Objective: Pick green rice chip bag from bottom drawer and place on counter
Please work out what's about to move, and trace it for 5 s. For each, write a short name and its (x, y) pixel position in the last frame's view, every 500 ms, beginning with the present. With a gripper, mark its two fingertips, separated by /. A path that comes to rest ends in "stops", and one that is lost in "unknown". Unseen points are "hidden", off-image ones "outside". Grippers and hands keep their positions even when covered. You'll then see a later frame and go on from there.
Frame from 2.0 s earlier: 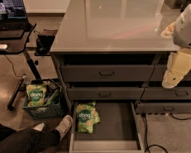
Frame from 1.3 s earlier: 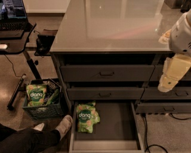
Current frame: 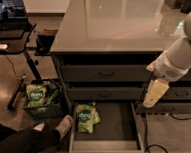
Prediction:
robot gripper: (146, 105)/(147, 69) (135, 108)/(138, 76) (127, 110)/(132, 81) (124, 111)/(129, 83) (118, 116)/(123, 88) (112, 119)/(116, 93) (107, 121)/(110, 99) (107, 121)/(109, 99) (104, 121)/(107, 99) (102, 121)/(105, 99) (101, 121)/(104, 99)

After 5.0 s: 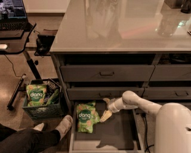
robot gripper: (101, 121)/(104, 99) (95, 123)/(98, 100) (89, 124)/(91, 101) (88, 124)/(89, 102) (88, 123)/(88, 102) (87, 123)/(88, 103) (86, 123)/(88, 103) (86, 123)/(88, 105) (86, 123)/(87, 107) (86, 123)/(87, 109) (85, 123)/(87, 110)

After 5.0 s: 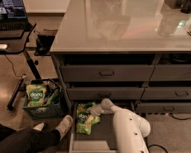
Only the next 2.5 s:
green rice chip bag: (84, 121) (85, 121) (85, 122) (87, 120) (90, 119) (93, 119)
robot gripper: (85, 123)/(87, 110) (86, 123)/(87, 111) (86, 122)/(87, 111) (88, 118)/(90, 111) (92, 118)/(94, 111) (95, 117)/(97, 111)

